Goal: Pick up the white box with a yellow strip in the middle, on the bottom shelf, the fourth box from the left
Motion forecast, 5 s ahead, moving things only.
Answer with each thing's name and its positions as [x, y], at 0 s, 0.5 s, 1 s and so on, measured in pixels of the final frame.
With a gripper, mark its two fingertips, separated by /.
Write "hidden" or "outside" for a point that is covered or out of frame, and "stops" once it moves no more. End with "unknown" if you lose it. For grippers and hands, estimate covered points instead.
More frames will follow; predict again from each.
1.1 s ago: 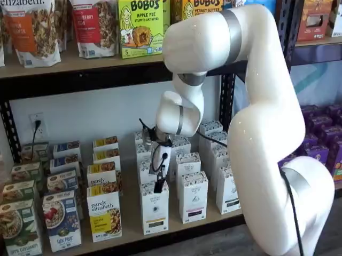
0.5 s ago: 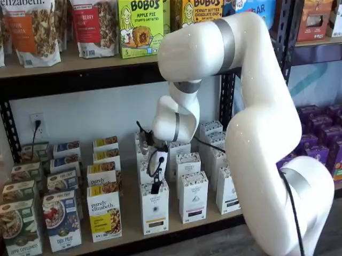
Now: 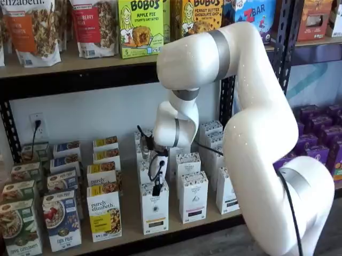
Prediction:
gripper: [156, 194]/[152, 176] [156, 195]/[152, 178] [157, 195]/[153, 178] [158, 198]/[154, 182] [159, 200]/[154, 184] [159, 203]/[154, 187] [159, 202]/[155, 189] [159, 201]/[155, 188] [158, 201]/[155, 191] [158, 201]/[156, 194] [159, 203]/[157, 195]

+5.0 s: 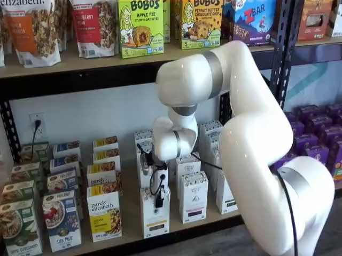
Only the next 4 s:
white box with yellow strip: [156, 211] [154, 215] [153, 219] [156, 216] [159, 212] [162, 206] [166, 200] [169, 194] [172, 191]
gripper: [159, 203]/[157, 195] [158, 208]/[156, 199] [158, 210]/[155, 201] [160, 209]/[157, 199] [162, 204]/[160, 195] [166, 197]/[163, 187] [171, 190]/[168, 181] [175, 183]/[171, 174] [178, 179]/[175, 170]

